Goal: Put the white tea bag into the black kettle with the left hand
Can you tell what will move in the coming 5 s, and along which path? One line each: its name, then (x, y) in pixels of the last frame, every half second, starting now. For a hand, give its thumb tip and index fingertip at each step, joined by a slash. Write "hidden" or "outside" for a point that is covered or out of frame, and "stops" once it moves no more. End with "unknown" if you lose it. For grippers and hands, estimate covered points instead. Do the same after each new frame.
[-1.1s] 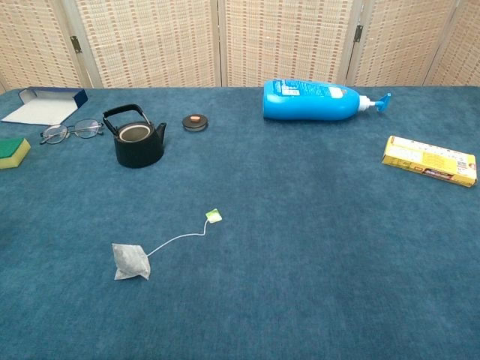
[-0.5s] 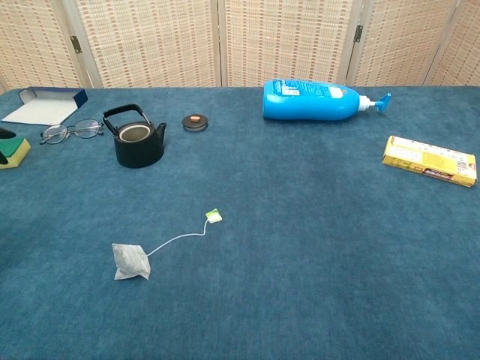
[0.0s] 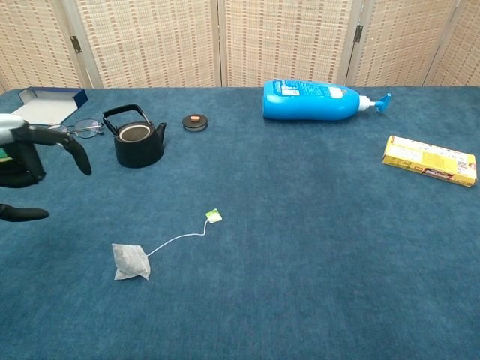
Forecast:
white tea bag: (133, 261) (133, 261) (133, 261) (133, 261) (133, 261) (133, 261) (134, 258) (140, 246) (199, 144) (178, 125) (163, 111)
left robot hand: (47, 214)/(89, 173) (139, 218)/(164, 201) (185, 207)/(204, 193) (202, 206)/(215, 194) (208, 219)/(219, 210) (215, 224)/(220, 215) (212, 215)/(215, 207) (205, 168)/(208, 161) (183, 88)/(185, 81) (161, 51)/(163, 43) (145, 35)/(147, 27)

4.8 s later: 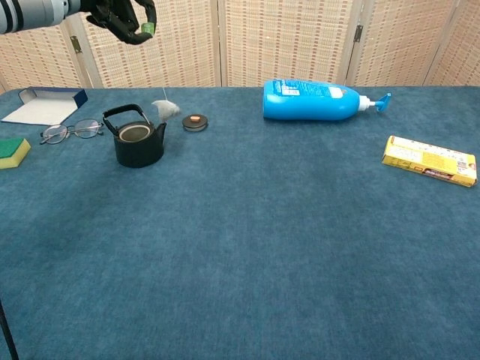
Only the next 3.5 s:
white tea bag: (166, 110) (160, 113) (145, 111) (139, 118) (137, 131) (135, 139) stops
left robot hand: (150, 35)/(151, 27) (138, 36)/(140, 28) (129, 29)/(131, 22) (120, 40)/(122, 32) (117, 84)/(120, 76) (114, 124)/(118, 117) (98, 155)/(130, 96) (28, 133)/(42, 85)

